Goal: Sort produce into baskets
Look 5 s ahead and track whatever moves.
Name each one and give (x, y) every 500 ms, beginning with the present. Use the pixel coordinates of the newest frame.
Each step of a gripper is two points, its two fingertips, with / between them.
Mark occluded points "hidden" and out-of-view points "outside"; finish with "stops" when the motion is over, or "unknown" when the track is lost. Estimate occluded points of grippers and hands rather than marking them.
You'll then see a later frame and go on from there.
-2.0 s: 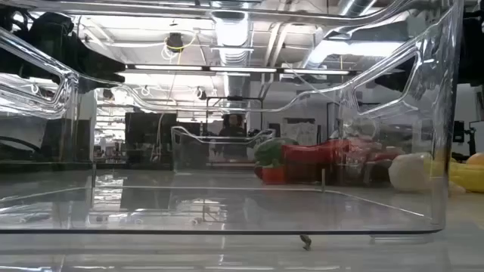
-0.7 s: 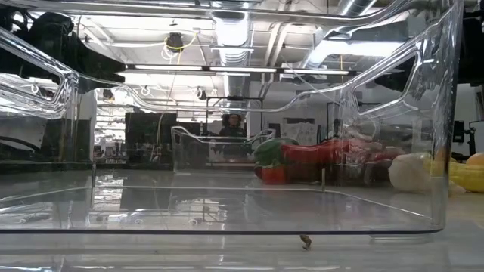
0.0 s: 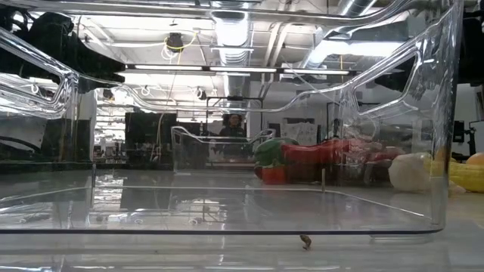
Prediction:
robot's left gripper: (125, 79)/(125, 70) (126, 82)/(123, 57) (126, 66)/(109, 35) (145, 44)/(129, 6) (231, 75)/(232, 61) (284, 111)/(283, 107) (287, 124)/(285, 126) (285, 139)/(281, 137) (289, 130)/(285, 126) (281, 151)/(281, 153) (275, 149)/(275, 150)
robot's right gripper: (382, 65)/(375, 82) (382, 65)/(375, 82) (382, 72)/(374, 74) (383, 54)/(374, 79) (379, 50)/(372, 78) (381, 61)/(370, 82) (383, 72)/(372, 88) (388, 74)/(374, 92) (388, 76)/(375, 97) stops

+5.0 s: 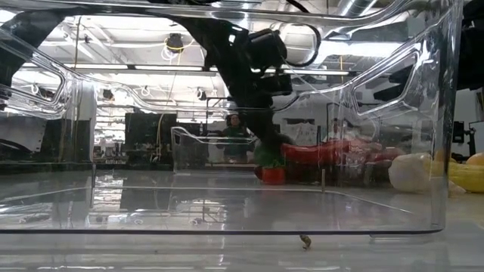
green bell pepper: (275, 152) (259, 98) (247, 153) (238, 157) (240, 157) (244, 158) stops
long red pepper: (316, 152) (316, 152) (316, 152) (316, 152) (316, 152) (316, 152) (316, 150) (315, 147) (291, 136) (267, 126) (246, 122)
robot's left gripper: (275, 149)/(275, 150) (253, 93)/(259, 95) (242, 107)/(250, 110) (292, 89)/(292, 87) (300, 136)/(301, 128) (297, 151)/(296, 146) (296, 159)/(294, 160) (291, 151)/(291, 151) (265, 105)/(266, 105) (233, 121)/(234, 121) (223, 125)/(224, 125)

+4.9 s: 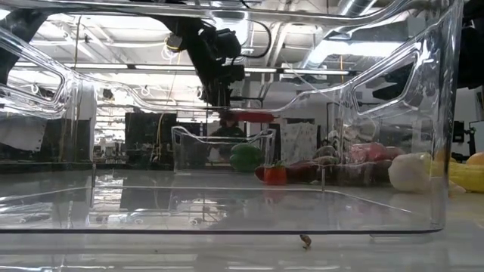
long red pepper: (247, 117) (241, 139) (235, 161) (234, 165) stops
purple sweet potato: (290, 173) (290, 173) (290, 173) (290, 173) (290, 173) (290, 173) (289, 167) (284, 138) (278, 110) (251, 130) (224, 149)
small orange-red pepper: (275, 175) (275, 175) (275, 175) (275, 175) (275, 175) (275, 175) (273, 175) (265, 175) (257, 175) stops
robot's left gripper: (231, 122)/(231, 122) (214, 127)/(217, 127) (250, 110)/(250, 109) (288, 94)/(293, 87) (297, 128)/(303, 121) (284, 157)/(290, 152) (279, 173)/(285, 173) (272, 176)/(274, 178) (263, 117)/(265, 117) (223, 111)/(225, 114) (241, 106)/(245, 110)

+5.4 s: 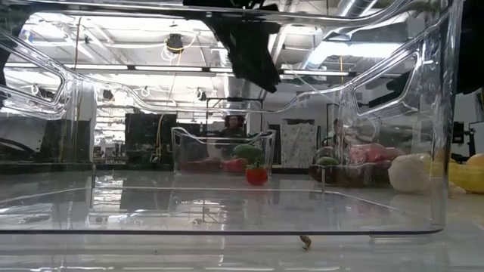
dark red mango: (329, 161) (329, 161) (329, 161) (328, 161) (325, 159) (318, 150) (311, 86) (303, 45) (292, 97) (281, 150) (271, 150)
robot's left gripper: (272, 90)/(275, 83) (290, 105)/(291, 102) (248, 93)/(252, 90) (246, 85)/(252, 82) (219, 73)/(224, 66) (220, 54)/(226, 41) (212, 37)/(214, 23) (210, 35)/(214, 20) (210, 38)/(214, 22) stops
robot's right gripper: (382, 87)/(367, 107) (373, 109)/(357, 120) (332, 130)/(333, 122) (321, 148)/(328, 142) (318, 165)/(324, 159) (309, 151)/(312, 147) (295, 31)/(275, 56) outside/(262, 45) (313, 89)/(297, 95) (321, 148)/(317, 144) (326, 167)/(322, 161)

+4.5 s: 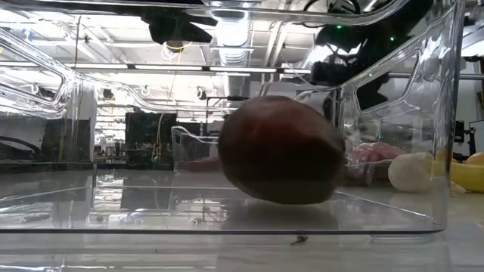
dark red mango: (281, 150) (271, 150) (271, 150) (270, 150) (263, 149) (272, 149) stops
green lime: hidden hidden hidden (313, 43) (319, 146) (327, 172) stops
robot's left gripper: (209, 39)/(214, 23) (208, 40)/(213, 25) (205, 46)/(211, 31) (198, 57)/(205, 44) (197, 58)/(204, 46) (197, 58)/(204, 46) (197, 58)/(205, 46) (197, 58)/(204, 46) (197, 58)/(204, 46) (197, 58)/(204, 46) (200, 52)/(206, 38)
robot's right gripper: (321, 148)/(317, 144) (326, 167)/(322, 161) (316, 161)/(313, 157) (303, 34)/(283, 55) (309, 25)/(274, 58) (315, 96)/(295, 103) (267, 148)/(256, 150) (258, 156)/(242, 156) (253, 159)/(237, 160) (248, 174)/(237, 173) (261, 140)/(255, 142)

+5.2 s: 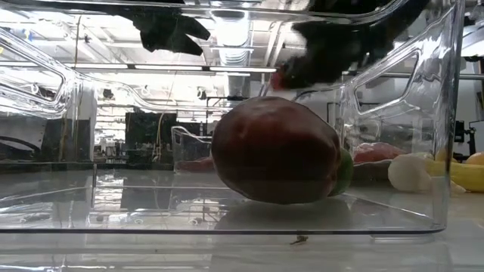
small orange-red pepper: (281, 80) (304, 86) (139, 171) stops
dark red mango: (275, 150) (275, 150) (275, 150) (275, 150) (275, 150) (275, 150) (275, 150) (275, 150) (274, 150) (266, 150) (258, 150)
yellow lemon: (430, 164) (430, 164) (430, 164) (430, 164) (430, 164) (430, 164) (425, 148) (391, 106) (337, 66) (349, 102) (360, 139)
robot's right gripper: (276, 86)/(268, 90) (309, 27)/(276, 50) (399, 80)/(353, 100) (444, 137)/(410, 139) (427, 158)/(417, 152) (434, 180)/(429, 172) (434, 181)/(430, 173) (350, 102)/(349, 112) (299, 25)/(288, 59) outside/(266, 41) (326, 33)/(307, 61)

